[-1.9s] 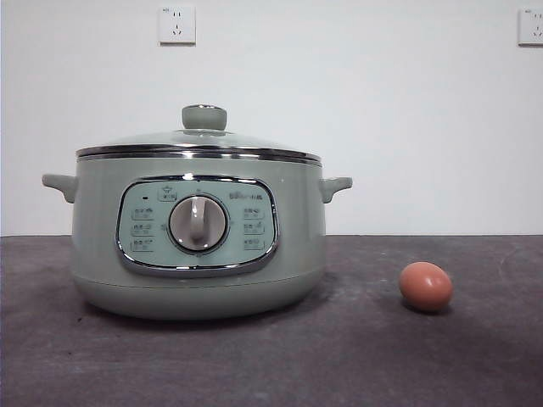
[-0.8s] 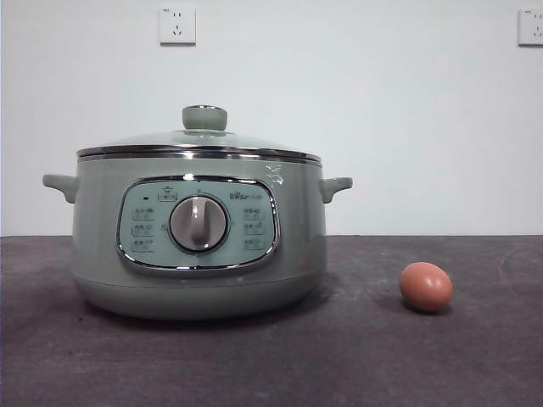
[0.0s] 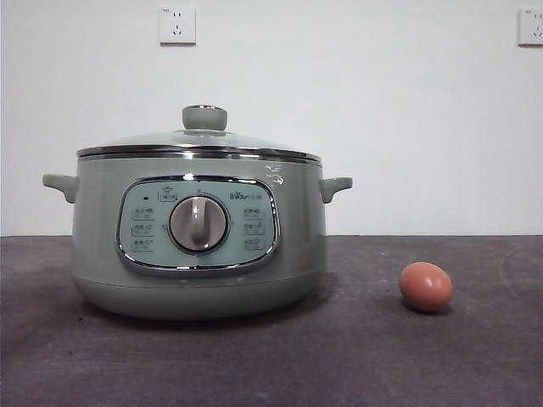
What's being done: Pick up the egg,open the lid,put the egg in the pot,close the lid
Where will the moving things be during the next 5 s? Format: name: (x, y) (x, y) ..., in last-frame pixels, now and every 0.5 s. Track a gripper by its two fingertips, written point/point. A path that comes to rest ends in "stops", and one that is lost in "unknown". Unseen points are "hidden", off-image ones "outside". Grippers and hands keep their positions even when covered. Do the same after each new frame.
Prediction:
brown egg: (426, 287) (426, 287) (426, 287) (426, 287) (431, 287) (470, 90) (527, 3) (527, 3) (525, 2) (507, 11) (372, 64)
glass pot lid with knob: (199, 140) (199, 140) (199, 140) (199, 140) (199, 140) (199, 140) (199, 140) (199, 140) (199, 139) (189, 121) (105, 13)
left gripper: outside outside outside outside outside outside (158, 80)/(215, 49) (177, 132)/(237, 120) (187, 126)/(228, 124) (182, 117)/(224, 114) outside
right gripper: outside (454, 98)/(537, 141) (390, 255)/(477, 260) (390, 301)/(470, 299) (405, 302)/(453, 297) (438, 97)/(494, 98) (506, 2)/(541, 3) (505, 2)/(541, 3) (502, 0)/(541, 2) (482, 9)/(528, 17) (345, 65)/(385, 83)

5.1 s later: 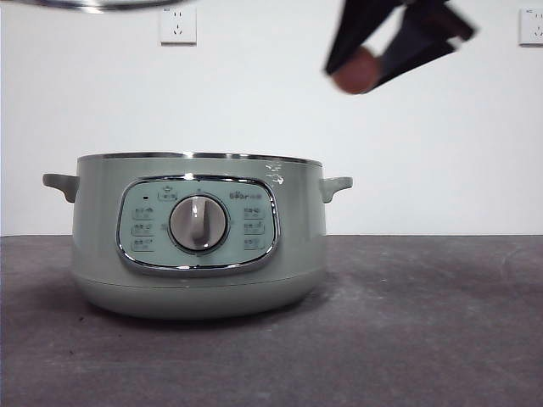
glass pot lid with knob: (95, 0) hidden hidden (78, 0) (134, 38) (179, 108) (193, 131) (199, 136) stops
left gripper: outside outside outside outside outside (167, 85)/(210, 85) (181, 116)/(222, 114) (186, 122)/(227, 120) (185, 126)/(226, 125) (184, 126)/(226, 125) (162, 116)/(224, 103)
right gripper: (328, 72)/(367, 91) (209, 201)/(250, 205) (207, 235)/(260, 240) (259, 69)/(310, 72) outside outside outside outside outside outside outside

